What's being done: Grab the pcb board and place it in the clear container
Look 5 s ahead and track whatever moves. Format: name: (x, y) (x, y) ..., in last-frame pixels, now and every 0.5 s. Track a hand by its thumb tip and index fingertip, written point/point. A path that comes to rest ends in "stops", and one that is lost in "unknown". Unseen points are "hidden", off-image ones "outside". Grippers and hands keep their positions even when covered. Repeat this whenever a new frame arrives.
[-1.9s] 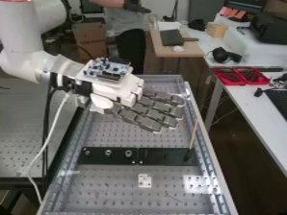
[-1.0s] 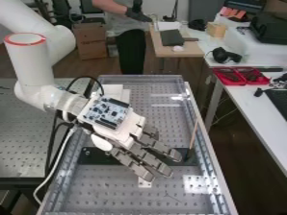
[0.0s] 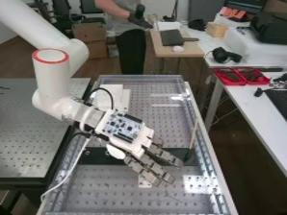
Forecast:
five-fingered robot hand: (147, 148)/(160, 146) (147, 150)/(159, 148) (147, 151)/(158, 150) (148, 152)/(158, 151) (148, 153)/(157, 151) (148, 153)/(156, 152) (149, 152)/(157, 151) (153, 148)/(161, 146) (155, 103)/(163, 99) (162, 80)/(170, 77) (174, 89)/(181, 86)
black-gloved human hand (left): (146, 25)/(153, 27) (146, 27)/(153, 28) (146, 27)/(153, 29) (146, 28)/(153, 29) (146, 29)/(152, 30) (146, 30)/(153, 31) (146, 28)/(153, 30) (148, 21)/(155, 22) (146, 6)/(153, 6) (152, 10)/(159, 10) (154, 16)/(161, 17)

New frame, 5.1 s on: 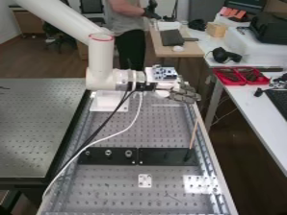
five-fingered robot hand: (176, 91)/(183, 88) (174, 88)/(181, 85) (173, 87)/(181, 84) (170, 87)/(181, 82) (166, 86)/(184, 79) (165, 78)/(190, 73) (160, 61)/(188, 55) (149, 48)/(178, 44) (142, 44)/(173, 42) (139, 41)/(171, 39) (137, 39)/(169, 37)
black-gloved human hand (left): (155, 17)/(161, 18) (154, 16)/(160, 17) (153, 14)/(160, 15) (152, 12)/(159, 13) (151, 13)/(158, 14) (150, 6)/(159, 6) outside outside outside outside outside

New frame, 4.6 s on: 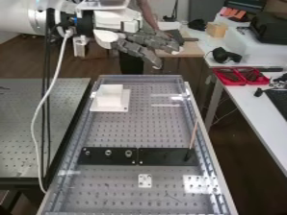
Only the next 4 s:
five-fingered robot hand: (138, 40)/(170, 38) (137, 39)/(169, 37) (135, 37)/(168, 35) (134, 37)/(167, 34) (134, 37)/(166, 34) (134, 37)/(166, 35) (133, 36)/(166, 34) (133, 35)/(165, 33) (132, 34)/(164, 32)
bare human hand (right): (161, 38)/(171, 38) (161, 38)/(171, 38) (161, 38)/(171, 38) (161, 38)/(171, 38) (161, 38)/(171, 38) (161, 38)/(171, 38) (161, 37)/(170, 37) (150, 30)/(158, 31) outside

